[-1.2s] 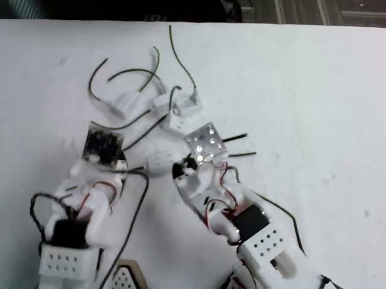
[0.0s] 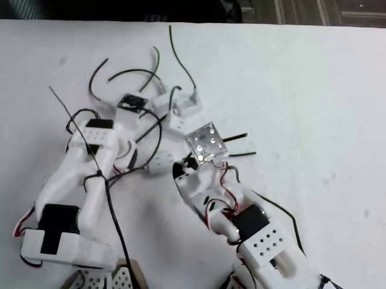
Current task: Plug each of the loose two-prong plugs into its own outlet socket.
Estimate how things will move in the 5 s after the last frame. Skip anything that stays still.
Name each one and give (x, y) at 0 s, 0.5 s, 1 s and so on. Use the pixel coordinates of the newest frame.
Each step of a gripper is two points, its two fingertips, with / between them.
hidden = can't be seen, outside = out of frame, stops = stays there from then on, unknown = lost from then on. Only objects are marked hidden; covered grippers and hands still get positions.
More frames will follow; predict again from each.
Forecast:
white outlet socket with black wire: (160, 163) (160, 163) (160, 164) (161, 164) (161, 164) (161, 164) (161, 164) (160, 163) (161, 161) (165, 152) (187, 157)
white plug with black wire: (193, 151) (186, 150) (179, 149) (171, 149) (164, 148) (164, 148) (163, 148) (163, 148) hidden (173, 135) (201, 138)
left gripper: (134, 145)/(125, 142) (119, 153)/(109, 150) (103, 161)/(93, 158) (91, 167)/(79, 165) (90, 170)/(78, 168) stops
right gripper: (178, 162)/(188, 156) (174, 160)/(183, 154) (169, 159)/(178, 152) (165, 157)/(173, 151) (160, 156)/(169, 150) (159, 155)/(168, 149) (159, 155)/(168, 149) (160, 155)/(169, 149) (164, 154)/(171, 147) (169, 148)/(176, 140) (191, 150)/(200, 143)

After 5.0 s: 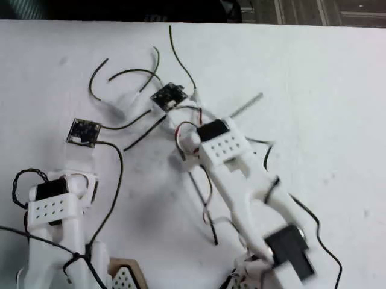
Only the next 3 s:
left gripper: (90, 171)/(78, 169) (89, 173)/(77, 171) (87, 175)/(76, 173) (86, 176)/(75, 176) (102, 178)/(91, 176) (106, 186)/(95, 184) (106, 186)/(95, 184)
right gripper: (191, 150)/(200, 143) (200, 163)/(210, 157) (210, 177)/(220, 171) (220, 190)/(229, 185) (233, 194)/(242, 190) (233, 196)/(242, 193) (233, 199)/(242, 194)

